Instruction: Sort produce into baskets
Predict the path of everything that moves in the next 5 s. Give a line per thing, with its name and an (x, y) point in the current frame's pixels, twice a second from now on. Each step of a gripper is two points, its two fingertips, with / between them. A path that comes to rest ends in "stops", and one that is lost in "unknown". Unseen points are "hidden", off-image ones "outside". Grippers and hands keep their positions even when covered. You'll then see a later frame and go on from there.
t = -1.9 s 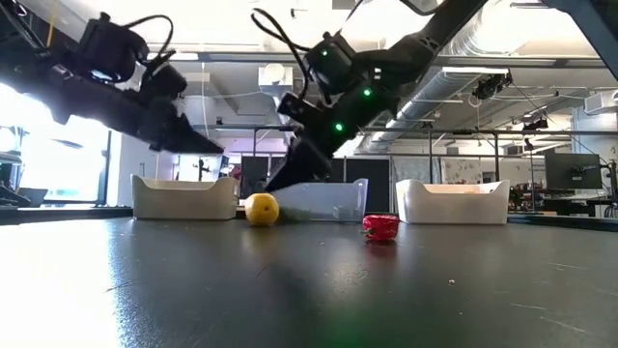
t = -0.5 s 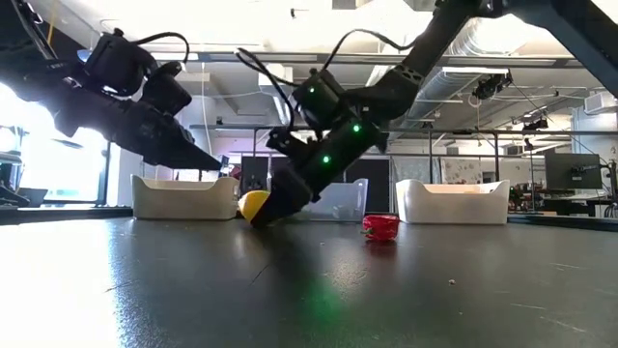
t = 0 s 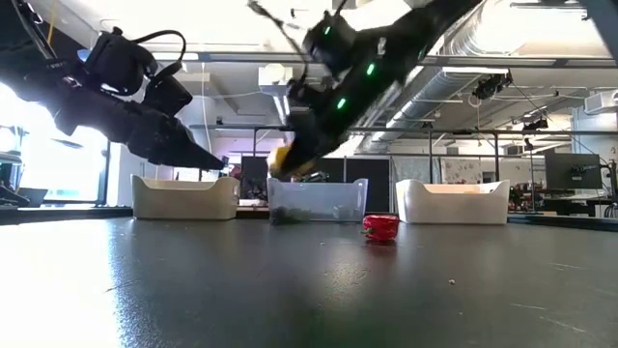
yellow lemon: (289, 161) (406, 131) (427, 161) (434, 182) hidden hidden hidden hidden hidden hidden hidden
right gripper: (280, 173)/(284, 175) (400, 143)/(415, 140) (417, 171)/(436, 165) (414, 175)/(442, 169) (429, 157)/(444, 155) (437, 139)/(445, 141) outside outside outside outside (322, 152)/(329, 154)

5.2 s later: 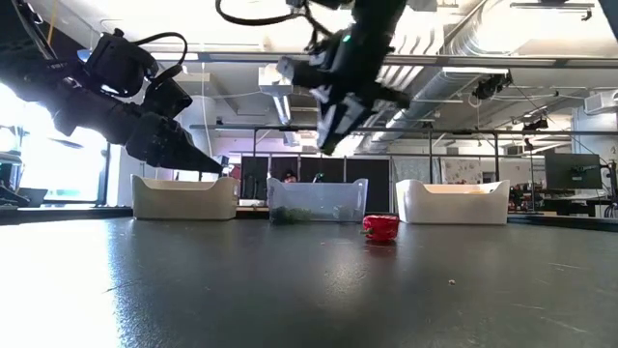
small green vegetable: (329, 147) (324, 156) (320, 178) (325, 199) (322, 211) stops
right gripper: (322, 152)/(329, 154) (319, 159)/(325, 160) (314, 182)/(321, 183) (320, 201)/(328, 202) (313, 189)/(327, 189) (310, 155)/(318, 156) (321, 152)/(327, 153) (364, 160)/(376, 165) (389, 178)/(409, 186) (381, 204)/(407, 212) (383, 233)/(402, 239)

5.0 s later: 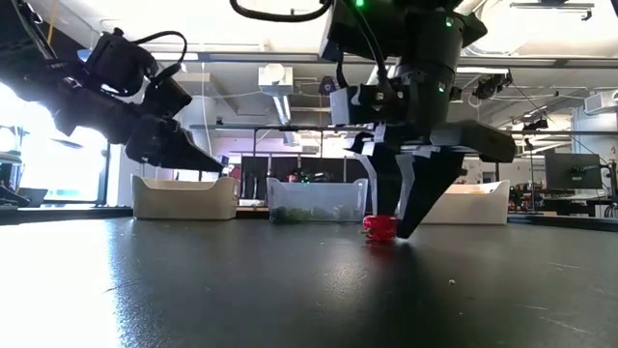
red pepper: (380, 227) (335, 215) (284, 182) (259, 159) (251, 150) (248, 147) (223, 161) (198, 176) hidden hidden hidden
left gripper: (224, 169)/(221, 169) (218, 178)/(215, 178) (238, 145)/(234, 146) (240, 140)/(236, 141) (241, 141)/(237, 142) (242, 141)/(239, 143) (219, 157)/(216, 158) (196, 173)/(192, 173) (188, 174)/(183, 174) (206, 147)/(201, 148) (213, 125)/(210, 127)
right gripper: (383, 233)/(402, 239) (338, 219)/(346, 225) (285, 188)/(289, 193) (261, 167)/(264, 172) (252, 158)/(255, 163) (249, 157)/(252, 160) (262, 166)/(265, 169) (275, 175)/(277, 178) (286, 188)/(288, 190) (286, 191)/(289, 194) (311, 175)/(313, 178)

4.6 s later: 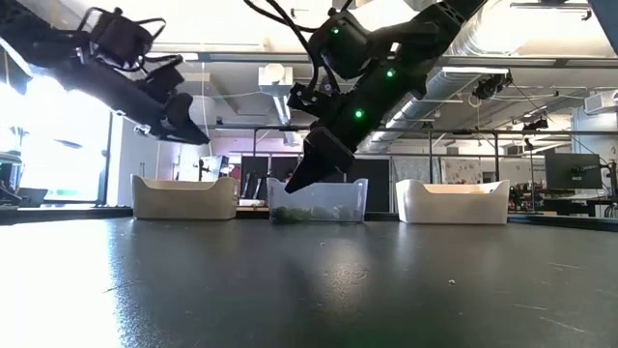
left gripper: (210, 141)/(206, 142) (214, 121)/(211, 123) (213, 104)/(210, 106) (210, 89)/(208, 91) (193, 87)/(191, 90) (179, 88)/(177, 91) (165, 90)/(163, 92) (169, 99)/(167, 101) stops
right gripper: (285, 189)/(288, 192) (317, 172)/(320, 174) (395, 140)/(397, 142) (443, 126)/(444, 128) (457, 118)/(458, 120) (463, 112)/(463, 114) (468, 105)/(469, 107) stops

